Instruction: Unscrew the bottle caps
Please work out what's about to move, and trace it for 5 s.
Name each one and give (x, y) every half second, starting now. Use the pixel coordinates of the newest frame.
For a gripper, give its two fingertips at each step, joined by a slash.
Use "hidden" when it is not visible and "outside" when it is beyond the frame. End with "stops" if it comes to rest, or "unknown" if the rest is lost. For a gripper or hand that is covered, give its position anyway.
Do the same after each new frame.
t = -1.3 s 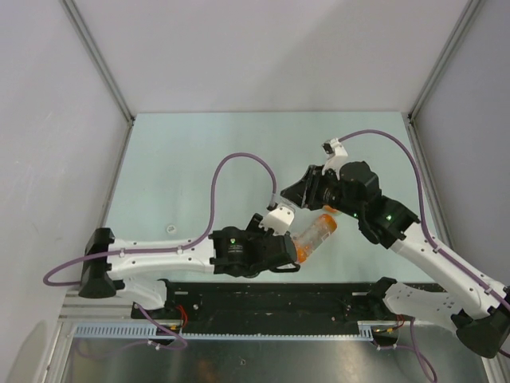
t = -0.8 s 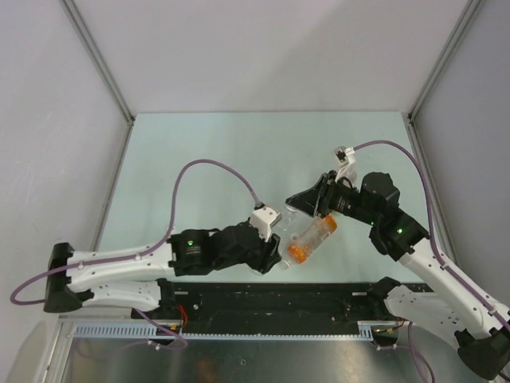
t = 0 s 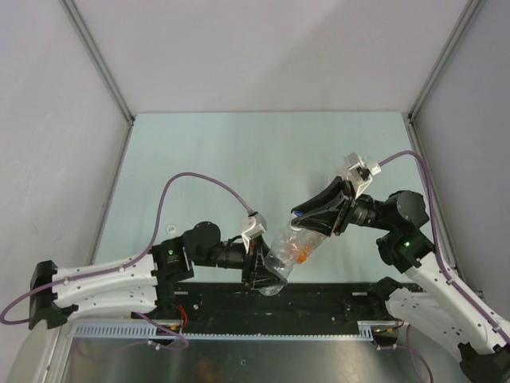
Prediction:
clear plastic bottle: (282, 259) (282, 266) (277, 269) (264, 252) (255, 237) (254, 236) (253, 236) (256, 238) (263, 243) (266, 245) (266, 246)
white and blue bottle cap: (296, 215) (299, 205) (299, 190) hidden hidden hidden (287, 226) stops
robot's left gripper: (285, 269)/(287, 283) (286, 271)/(287, 285) (280, 284)/(278, 299) (272, 260)/(276, 273) (257, 242)/(265, 252) (257, 244)/(265, 253) (257, 246)/(266, 255) (258, 248)/(267, 257) (263, 254)/(272, 263) (267, 256)/(275, 266) (267, 257)/(275, 267)
robot's right gripper: (292, 216)/(291, 209) (293, 217)/(292, 210) (295, 191)/(296, 185) (293, 184)/(296, 181) (280, 205)/(285, 203) (288, 214)/(296, 212) (281, 209)/(303, 205) (289, 201)/(309, 194) (282, 210)/(291, 196) (271, 216)/(275, 207) (268, 215)/(270, 212)

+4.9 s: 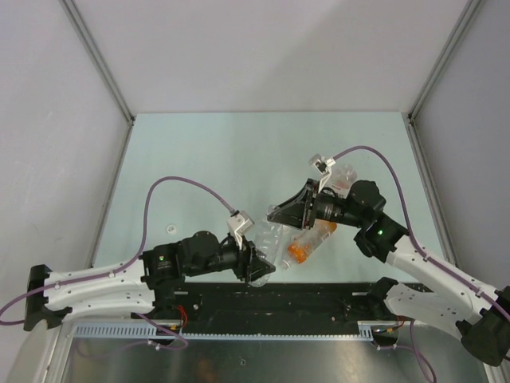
clear plastic bottle: (265, 246) (269, 247) (275, 236) (281, 210) (277, 191) (286, 175) stops
robot's left gripper: (267, 257)/(275, 268) (262, 253)/(277, 272) (257, 245)/(273, 265) (253, 244)/(271, 262) (255, 248)/(274, 266) (254, 249)/(273, 267) (254, 249)/(273, 267) (253, 248)/(272, 266) (254, 251)/(273, 267) (251, 242)/(273, 255) (228, 215)/(251, 218)
robot's right gripper: (269, 215)/(270, 212) (270, 219)/(272, 214) (274, 211)/(277, 206) (281, 188)/(287, 183) (275, 171)/(281, 166) (283, 156)/(290, 153) (280, 159)/(292, 154) (278, 157)/(303, 146) (291, 170)/(316, 162) (288, 193)/(311, 185) (290, 200)/(312, 191)

